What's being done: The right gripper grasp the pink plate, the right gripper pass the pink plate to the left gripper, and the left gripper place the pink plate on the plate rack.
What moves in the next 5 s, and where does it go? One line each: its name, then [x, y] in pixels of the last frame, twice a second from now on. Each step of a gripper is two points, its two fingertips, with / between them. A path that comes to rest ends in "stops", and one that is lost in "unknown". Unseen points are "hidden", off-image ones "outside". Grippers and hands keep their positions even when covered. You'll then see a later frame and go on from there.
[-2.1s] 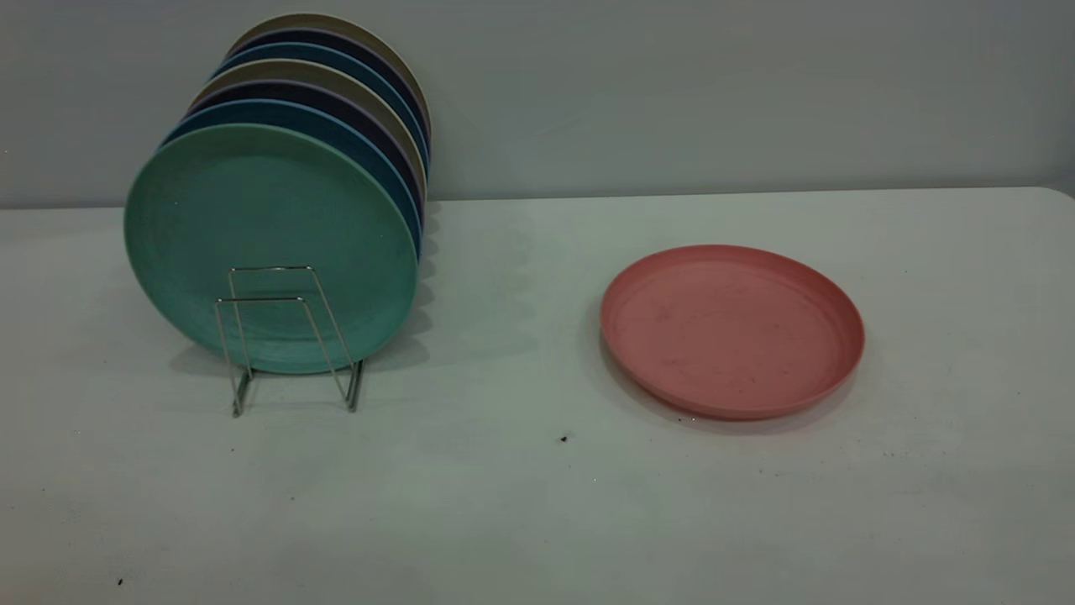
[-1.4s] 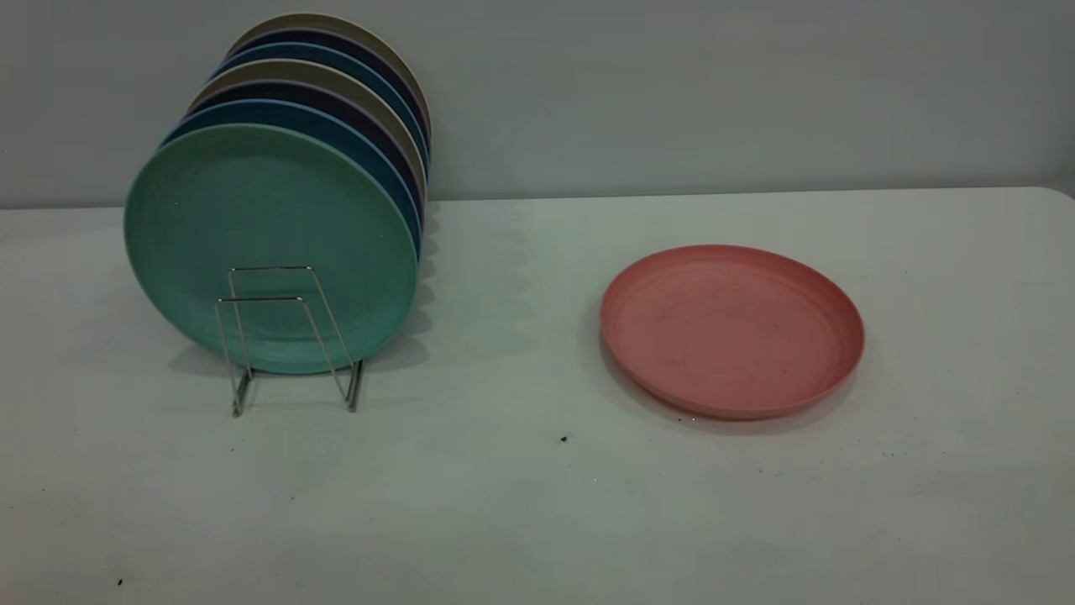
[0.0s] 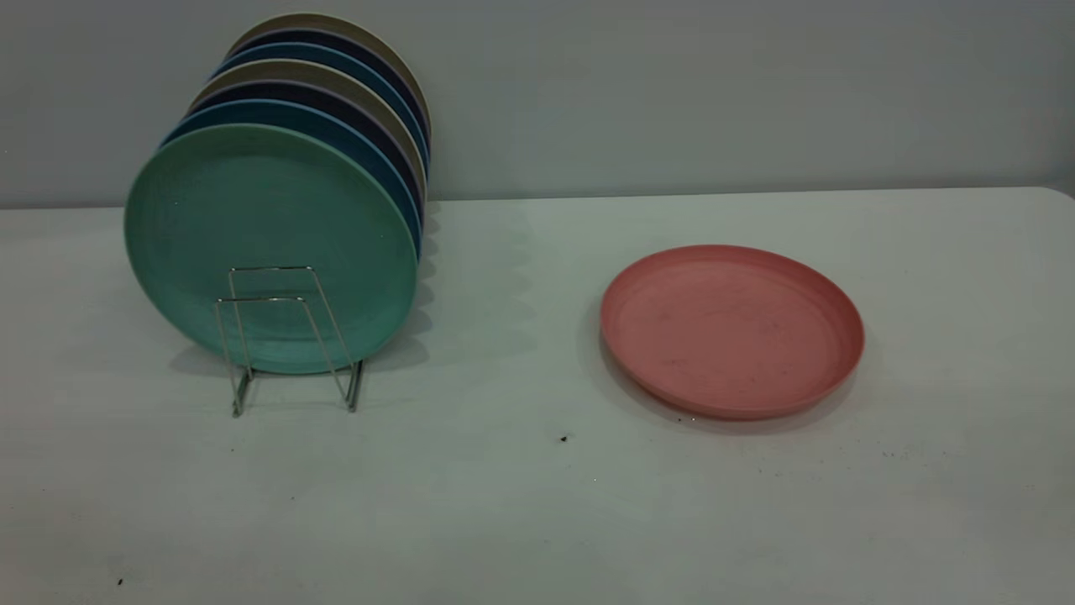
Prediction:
pink plate: [732, 331] [732, 331] [732, 331] [732, 331] [733, 329] [734, 327] [735, 324] [686, 319] [603, 313] [521, 308] [475, 295]
robot's left gripper: outside outside [10, 167]/[56, 152] [1, 185]/[43, 170] outside/[37, 191] outside/[36, 190] [42, 220]/[82, 196] [256, 255]/[289, 218] [305, 257]/[335, 216] [304, 243]/[334, 202] [296, 252]/[327, 214]
robot's right gripper: outside [1069, 113]/outside [905, 185]/[956, 203] [861, 333]/[903, 351] [843, 328]/[883, 348] [831, 338]/[841, 343] [856, 309]/[857, 309] [809, 309]/[810, 310] [714, 283]/[715, 283] [643, 280]/[644, 280] [627, 277]/[628, 278]

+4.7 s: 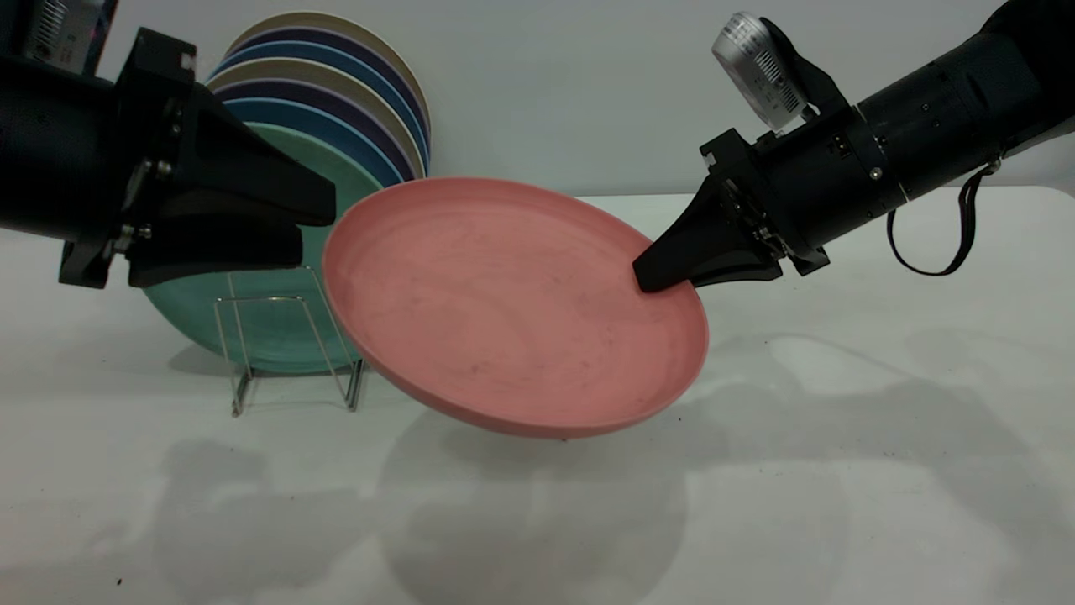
pink plate: [516, 308] [442, 285] [388, 271] [348, 324] [303, 373] [198, 332] [111, 197] [158, 143] [196, 159] [220, 190] [236, 227]
robot's left gripper: [303, 246]/[332, 207] [295, 253]/[326, 215] [296, 243]/[306, 233] [262, 279]/[273, 272] [257, 311]/[268, 306] [139, 248]/[149, 251] [100, 71]/[100, 84] outside [218, 34]/[217, 49] [242, 116]/[240, 129] [252, 145]/[250, 173]
robot's right gripper: [642, 279]/[643, 280] [601, 267]/[602, 268] [549, 232]/[553, 236] [600, 202]/[634, 241] [728, 214]/[748, 250] [785, 310]/[814, 330] [891, 275]/[934, 279] [911, 267]/[956, 271] stops

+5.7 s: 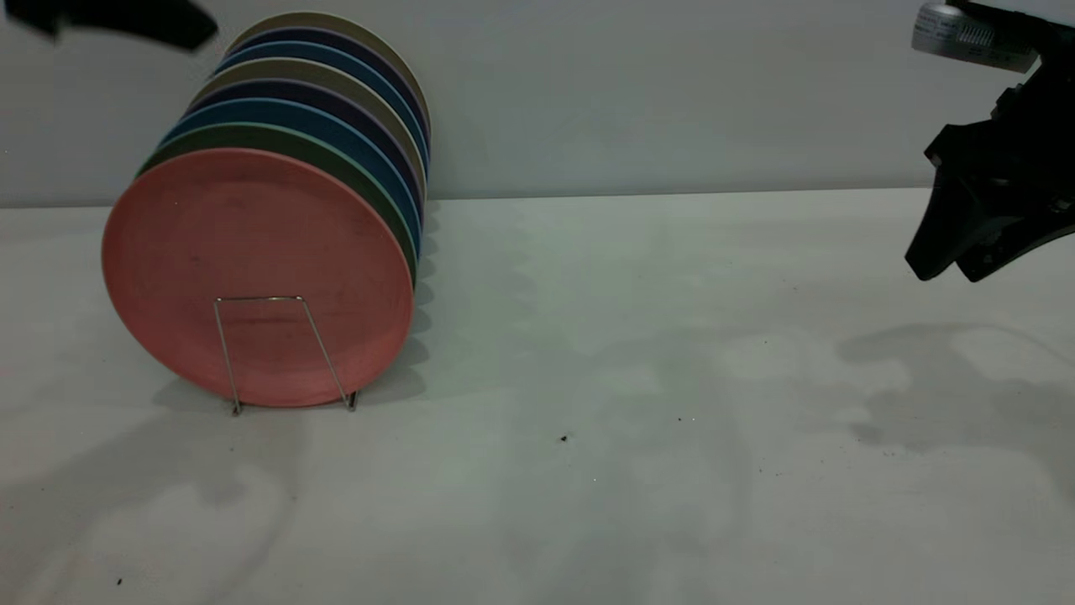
robot's left gripper: outside/[211, 18] outside outside outside outside outside outside outside stops
robot's right gripper: [918, 266]/[963, 268] [1036, 247]/outside outside outside outside outside outside outside stops

